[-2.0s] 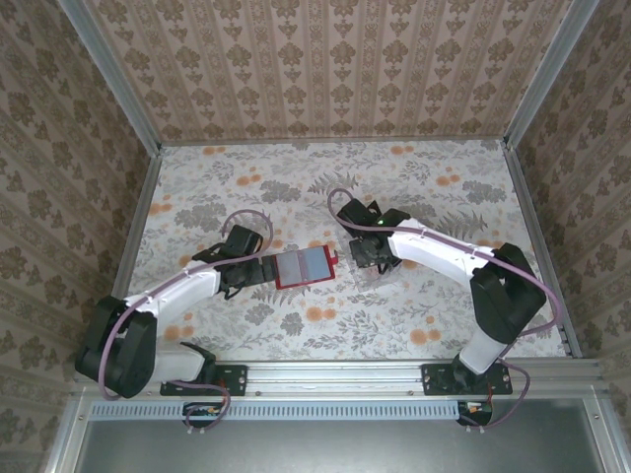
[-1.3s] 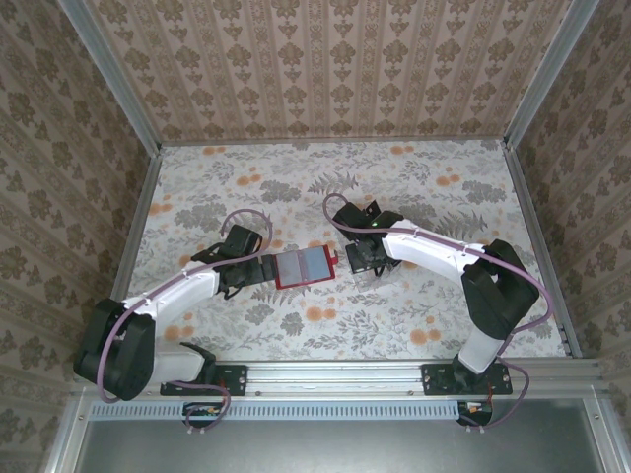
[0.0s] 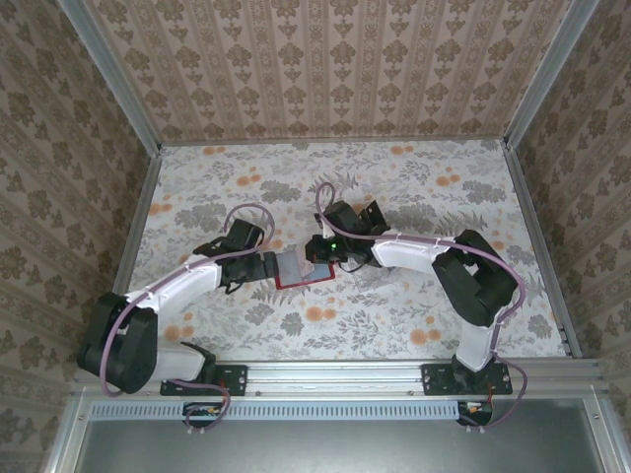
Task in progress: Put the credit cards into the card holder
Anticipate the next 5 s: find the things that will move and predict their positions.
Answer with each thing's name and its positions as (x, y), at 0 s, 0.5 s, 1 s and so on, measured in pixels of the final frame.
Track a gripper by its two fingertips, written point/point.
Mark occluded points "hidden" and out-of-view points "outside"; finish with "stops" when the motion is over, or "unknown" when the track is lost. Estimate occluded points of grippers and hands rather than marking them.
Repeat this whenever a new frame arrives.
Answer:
pale pink credit card: (308, 261) (313, 262) (314, 262) (311, 252) (308, 250) (306, 251) (304, 255) (301, 259) (298, 262) (295, 263) (293, 264)
robot's left gripper: (238, 269)/(271, 260) (255, 265)/(289, 260) (254, 274)/(287, 269) (248, 274)/(281, 267) stops
robot's right gripper: (304, 248)/(305, 249) (314, 251)/(315, 251) (316, 251)/(316, 251) (311, 244)/(312, 245) (306, 243)/(306, 243) (303, 245)/(304, 245) (302, 249)/(302, 249) (301, 250)/(301, 250) (301, 255)/(301, 255) (298, 257)/(299, 257) (292, 257)/(292, 257)

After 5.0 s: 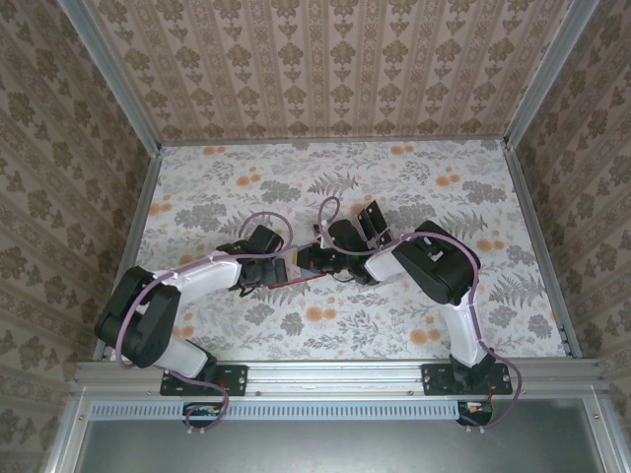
pale pink credit card: (293, 264) (291, 265) (294, 264) (300, 265) (302, 264) (299, 267) (295, 270) (291, 273) (287, 276) stops
robot's left gripper: (246, 275)/(279, 267) (232, 268)/(265, 257) (231, 275)/(263, 263) (229, 277)/(261, 265) (227, 276)/(260, 266) (230, 272)/(263, 264) (233, 271)/(267, 263) (235, 270)/(268, 263) (234, 269)/(267, 262) (231, 268)/(265, 260) (229, 280)/(263, 273)
robot's right gripper: (292, 257)/(292, 257) (288, 255)/(292, 257) (290, 254)/(301, 256) (303, 255)/(311, 256) (307, 250)/(312, 250) (314, 247)/(315, 247) (308, 253)/(308, 253) (294, 260)/(294, 260) (289, 260)/(292, 260) (297, 268)/(298, 268) (294, 273)/(295, 273)

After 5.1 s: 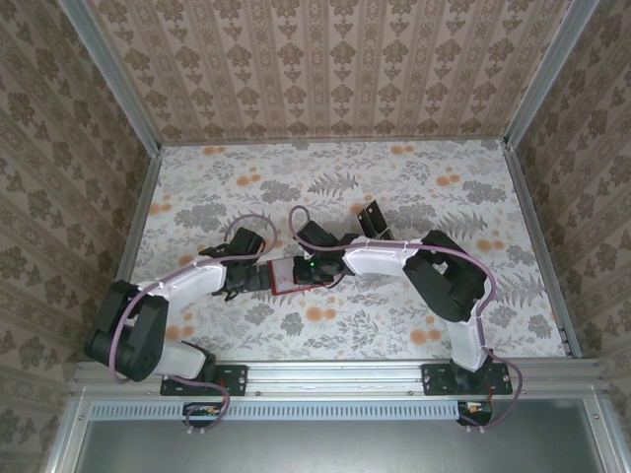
robot's left gripper: (229, 281)/(263, 274) (231, 282)/(264, 275) (229, 275)/(263, 268) (232, 269)/(266, 262) (237, 269)/(271, 262) (253, 272)/(287, 269) (265, 270)/(298, 269) (265, 275)/(298, 274) stops
robot's right gripper: (294, 275)/(294, 275) (285, 275)/(286, 275) (283, 257)/(295, 257) (302, 254)/(314, 254) (299, 260)/(312, 260) (290, 259)/(302, 260) (289, 258)/(301, 260) (289, 258)/(301, 260) (292, 249)/(303, 251) (301, 259)/(313, 261) (306, 256)/(318, 259)

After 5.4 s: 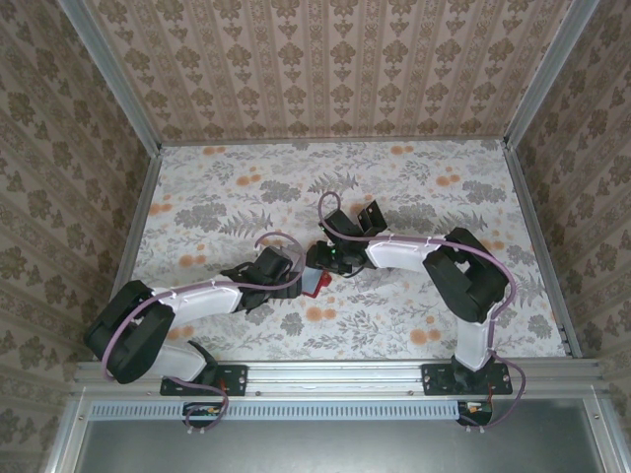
robot's left gripper: (263, 276)/(296, 274) (263, 276)/(296, 274) (247, 267)/(281, 261) (236, 265)/(269, 255) stops
robot's right gripper: (307, 257)/(320, 260) (303, 257)/(315, 260) (285, 246)/(296, 249) (269, 251)/(281, 253) (277, 250)/(289, 252) (289, 286)/(301, 287) (305, 270)/(316, 270) (314, 232)/(326, 232) (346, 218)/(359, 216) (350, 221)/(362, 218) (351, 221)/(357, 220)

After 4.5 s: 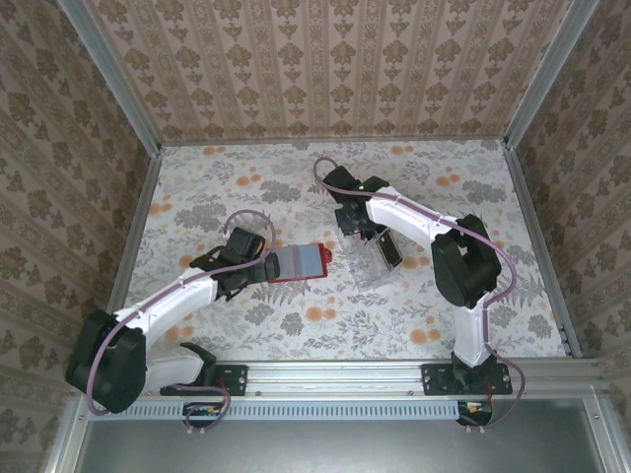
pale pink credit card: hidden (348, 227) (339, 233) (329, 241) (318, 249) (314, 252) (312, 254) (311, 255) stops
robot's left gripper: (239, 266)/(272, 258) (239, 266)/(272, 258) (239, 266)/(272, 258) (238, 266)/(272, 258) (231, 262)/(265, 255) (234, 253)/(268, 247) (246, 246)/(279, 240) (257, 251)/(290, 248) (254, 257)/(288, 252) (252, 258)/(285, 253) (249, 261)/(282, 254)
robot's right gripper: (350, 221)/(362, 218) (351, 221)/(357, 220) (354, 222)/(356, 221) (353, 217)/(354, 217) (321, 231)/(322, 231) (302, 239)/(303, 240) (313, 247)/(313, 247) stops

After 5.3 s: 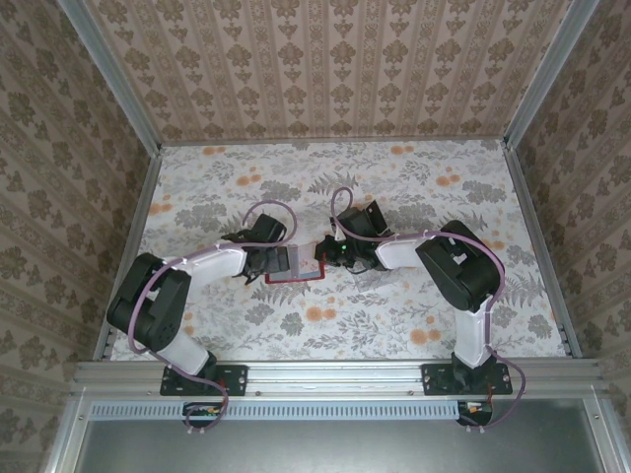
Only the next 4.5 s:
pale pink credit card: (309, 258) (308, 255) (308, 252) (307, 252) (304, 254) (301, 257) (300, 260) (297, 261) (295, 262) (292, 264)
robot's right gripper: (314, 250)/(315, 250) (312, 250)/(313, 250) (312, 247)/(312, 247) (309, 244)/(309, 244) (306, 247)/(306, 247) (303, 251)/(303, 251) (304, 253)/(305, 254) (301, 256)/(302, 256) (296, 256)/(296, 256) (293, 254)/(302, 258)

